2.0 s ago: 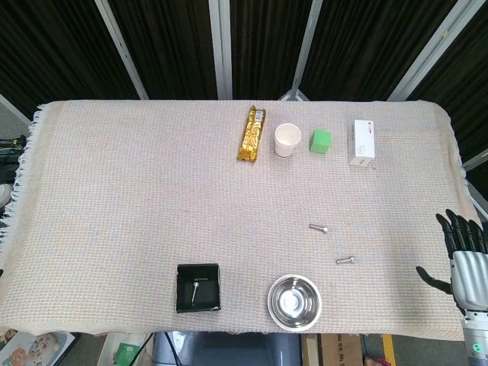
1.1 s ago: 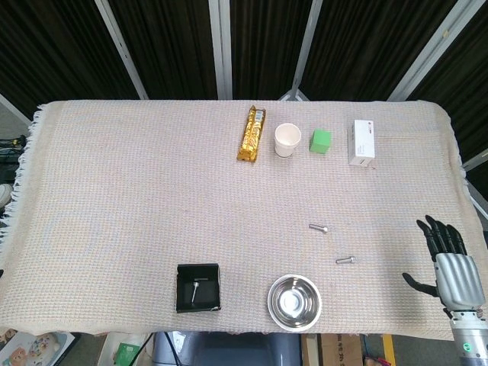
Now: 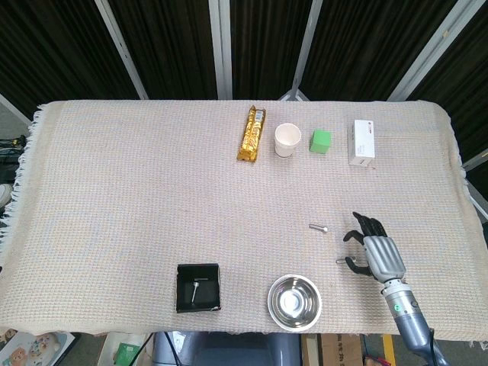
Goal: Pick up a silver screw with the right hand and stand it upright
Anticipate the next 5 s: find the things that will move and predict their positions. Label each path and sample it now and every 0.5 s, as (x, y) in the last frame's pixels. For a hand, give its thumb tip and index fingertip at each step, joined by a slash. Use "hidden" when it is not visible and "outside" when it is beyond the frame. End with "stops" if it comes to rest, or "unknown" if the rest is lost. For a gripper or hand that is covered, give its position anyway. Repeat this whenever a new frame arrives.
silver screw: (345, 260) (345, 260) (345, 260) (345, 260) (345, 260) (345, 260) (345, 261) (348, 255) (353, 247) (355, 236) (363, 229)
right robot hand: (347, 259)/(345, 240) (346, 265)/(345, 252) (344, 268)/(344, 256) (341, 267)/(340, 256) (340, 264)/(340, 255) (339, 264)/(339, 257) (339, 263)/(339, 259) (341, 259)/(341, 252) (350, 249)/(351, 244) (354, 239)/(355, 233) (362, 231)/(365, 226)

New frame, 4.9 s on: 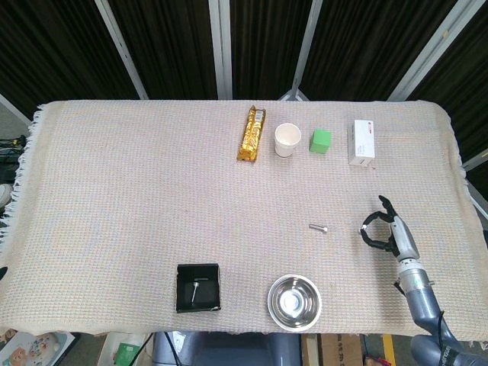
right robot hand: (362, 230)/(364, 225) (363, 235)/(365, 230) (363, 237)/(365, 232) (364, 238)/(366, 232) (365, 239)/(365, 233) (361, 239)/(365, 213) (349, 229)/(350, 196) (325, 228)/(325, 199) (313, 232)/(313, 210) (314, 230)/(316, 217) (310, 232)/(313, 222)

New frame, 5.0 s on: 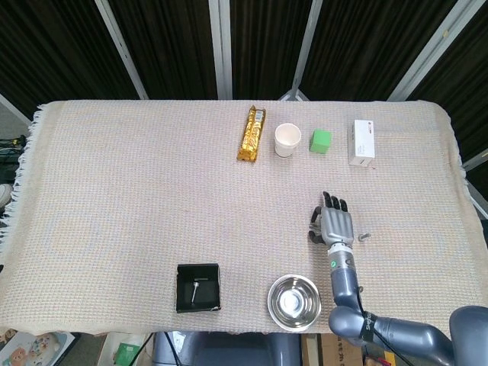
silver screw: (319, 228) (319, 228) (319, 228) (318, 228) (317, 228) (315, 224) stops
right robot hand: (310, 232)/(313, 222) (313, 230)/(315, 223) (313, 230)/(314, 224) (312, 230)/(314, 225) (312, 228)/(314, 223) (311, 225)/(313, 219) (311, 222)/(314, 217) (312, 222)/(315, 217) (313, 223)/(316, 217) (313, 223)/(315, 215) (310, 226)/(313, 201)

